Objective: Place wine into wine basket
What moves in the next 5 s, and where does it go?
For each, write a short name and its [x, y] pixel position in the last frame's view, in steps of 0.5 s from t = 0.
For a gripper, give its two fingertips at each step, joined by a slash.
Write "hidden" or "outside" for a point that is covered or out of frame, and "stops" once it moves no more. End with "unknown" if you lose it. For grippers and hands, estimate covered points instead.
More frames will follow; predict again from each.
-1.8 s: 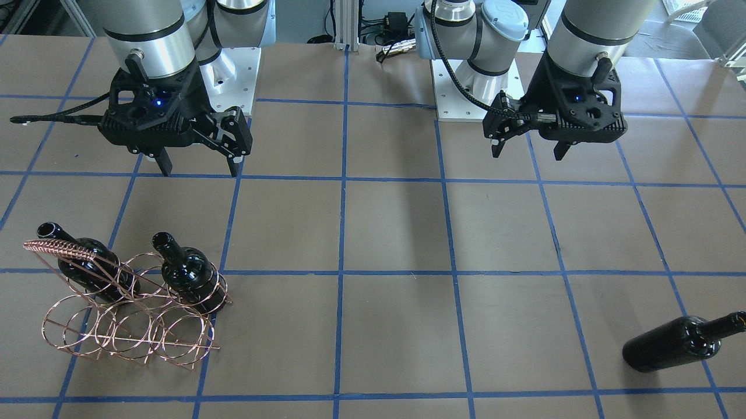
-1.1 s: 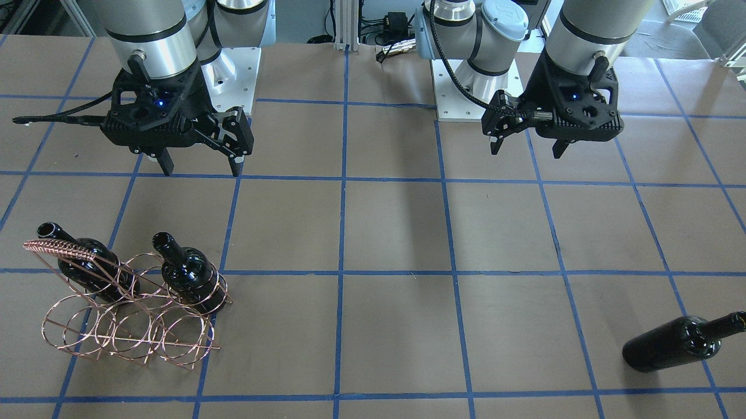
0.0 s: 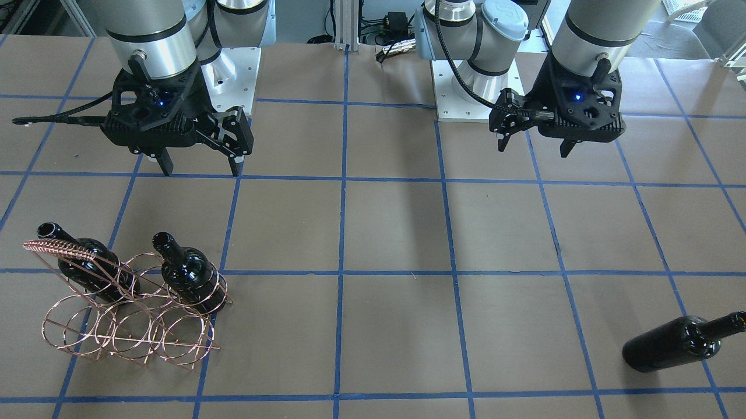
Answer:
dark wine bottle: [678, 342] [678, 342] [678, 342] [678, 342] [678, 342] [678, 342] [678, 342] [673, 342] [655, 341] [616, 328] [534, 291]
robot's left gripper: [562, 152]/[505, 147] [627, 168]/[568, 165] [713, 222]/[655, 221] outside/[701, 274] outside/[707, 304] outside/[705, 322] outside/[701, 330] [731, 332]/[705, 332] [725, 330]/[706, 330] [651, 316]/[631, 315] [542, 269]/[523, 268]

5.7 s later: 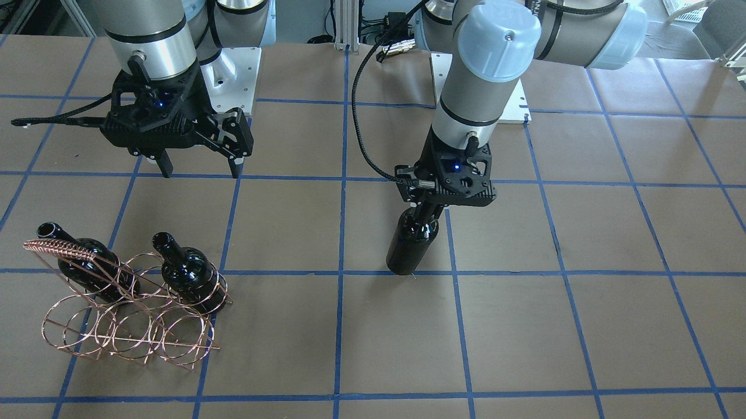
robot's left gripper: [437, 211]/[420, 209] [425, 204]/[408, 202] [428, 200]/[410, 199] [447, 198]/[401, 195] [523, 179]/[466, 182] [595, 179]/[538, 183] [593, 162]/[537, 167] [592, 155]/[536, 158] stops
robot's right gripper: [238, 174]/[177, 174] [238, 175]/[177, 174] [238, 175]/[177, 174] [238, 175]/[177, 174] [238, 175]/[178, 174] [238, 174]/[178, 174] [238, 174]/[178, 173] [290, 172]/[230, 166] [376, 168]/[318, 161] [429, 193]/[376, 185] [433, 201]/[383, 196]

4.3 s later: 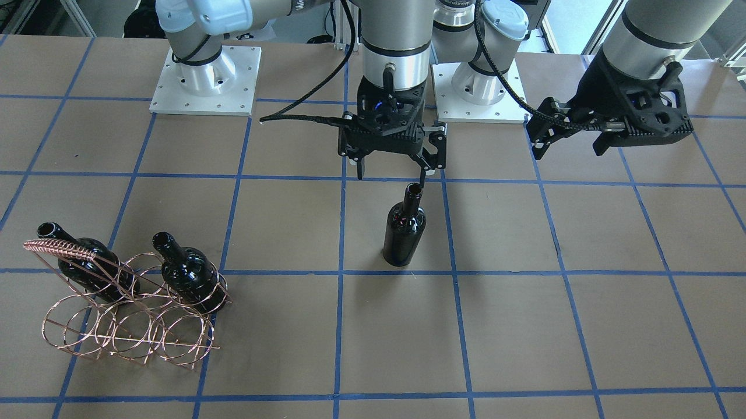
dark wine bottle: [404, 229] [404, 229] [404, 229] [390, 224] [360, 212] [330, 201] [240, 198] [148, 195] [123, 211] [121, 233] [119, 247]
robot's left gripper: [595, 151]/[539, 155] [591, 149]/[535, 152] [589, 149]/[534, 152] [586, 150]/[530, 153] [586, 150]/[531, 153] [586, 149]/[531, 152] [583, 150]/[528, 152] [581, 150]/[526, 152] [575, 151]/[520, 152] [548, 148]/[491, 145] [548, 140]/[490, 137]
robot's right gripper: [417, 184]/[362, 176] [434, 199]/[382, 194] [431, 202]/[387, 198] [419, 203]/[399, 201] [421, 195]/[403, 194] [343, 170]/[323, 170] [195, 151]/[174, 154] [124, 150]/[100, 154] [94, 167]/[69, 172] [98, 199]/[74, 204] [91, 215]/[67, 221]

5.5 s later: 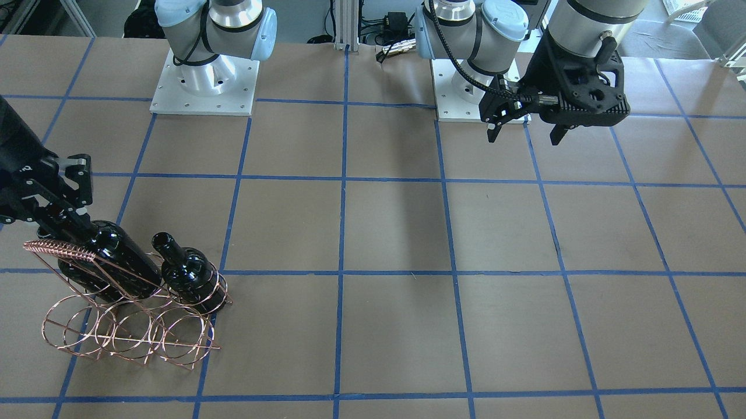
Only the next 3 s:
dark wine bottle: [117, 256] [122, 260] [127, 264] [125, 267] [122, 269] stops
dark wine bottle: [90, 265] [90, 265] [89, 265] [81, 269] [74, 272] [66, 275] [65, 275]
dark wine bottle: [191, 274] [191, 274] [191, 275] [186, 270] [181, 265] [176, 261] [176, 261]
robot's right gripper: [92, 223]/[68, 229] [96, 225]/[72, 231] [113, 241]/[91, 247] [116, 250]/[94, 257] [130, 235]/[69, 252] [127, 193]/[60, 208] [156, 130]/[89, 128]

